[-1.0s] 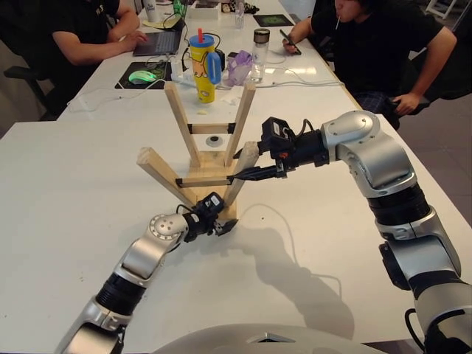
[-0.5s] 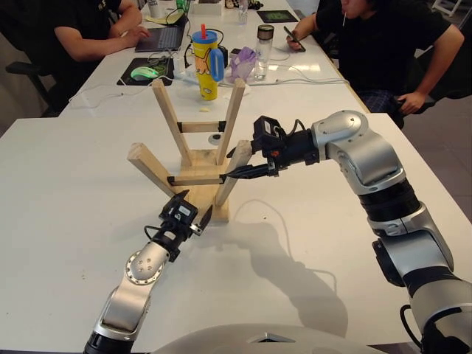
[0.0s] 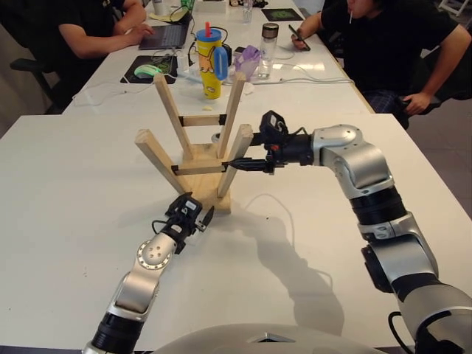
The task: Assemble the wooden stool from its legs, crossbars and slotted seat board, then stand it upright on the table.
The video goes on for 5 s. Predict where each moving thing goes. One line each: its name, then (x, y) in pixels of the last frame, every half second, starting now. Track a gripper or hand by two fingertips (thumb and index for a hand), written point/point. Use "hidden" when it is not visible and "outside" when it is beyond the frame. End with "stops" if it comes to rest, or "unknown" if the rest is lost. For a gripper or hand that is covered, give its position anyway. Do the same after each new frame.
wooden stool: (202, 148) (208, 144) (210, 146) (210, 145) (210, 145) (206, 144) (209, 147) (211, 156) (236, 166) (243, 168) (243, 168)
left gripper: (192, 192)/(214, 206) (198, 187)/(220, 198) (201, 187)/(222, 199) (203, 171)/(227, 189) (132, 141)/(145, 144) (145, 136)/(150, 136) (167, 198)/(170, 200) (178, 206)/(179, 208) (179, 191)/(182, 193) (166, 223)/(170, 225) (177, 209)/(181, 212)
right gripper: (227, 163)/(232, 143) (262, 135)/(270, 123) (232, 96)/(235, 91) (274, 104)/(276, 100) (298, 112)/(301, 110) (240, 163)/(243, 160) (253, 137)/(256, 133) (215, 160)/(216, 153) (209, 183)/(210, 179) (305, 215)/(307, 213) (288, 208)/(291, 205)
laptop user's right hand: (121, 29)/(115, 34) (122, 30)/(116, 35) (127, 33)/(121, 38) (121, 29)/(115, 34) (119, 29)/(113, 34) (123, 27)/(117, 32) (123, 27)/(117, 32) (112, 25)/(106, 32) (109, 26)/(102, 32) (111, 29)/(105, 35) (113, 29)/(107, 34)

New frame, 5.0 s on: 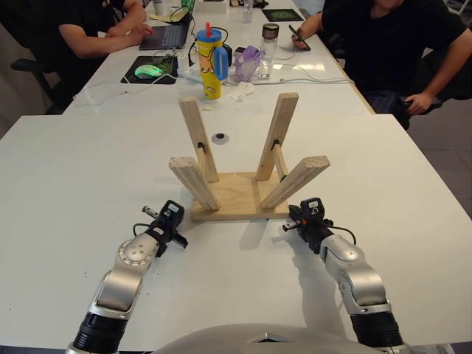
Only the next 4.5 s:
wooden stool: (243, 168) (243, 172) (229, 159) (220, 152) (220, 152) (220, 152) (260, 127) (300, 103) (327, 94) (338, 96)
left gripper: (177, 209)/(181, 212) (190, 214)/(192, 217) (202, 212)/(204, 214) (211, 209)/(214, 215) (213, 205)/(220, 221) (215, 202)/(226, 228) (217, 200)/(229, 224) (220, 197)/(232, 219) stops
right gripper: (288, 208)/(291, 205) (290, 218)/(292, 215) (278, 195)/(280, 192) (268, 182)/(271, 177) (260, 183)/(266, 172) (251, 184)/(261, 167) (299, 141)/(306, 126) (346, 97)/(351, 84) (376, 84)/(381, 72) (388, 88)/(394, 75)
laptop user's right hand: (113, 29)/(107, 34) (120, 28)/(114, 33) stops
phone user's right hand: (405, 100)/(407, 112) (420, 100)/(423, 111) (420, 100)/(423, 111) (417, 99)/(420, 111) (409, 99)/(413, 111) (402, 98)/(406, 111) stops

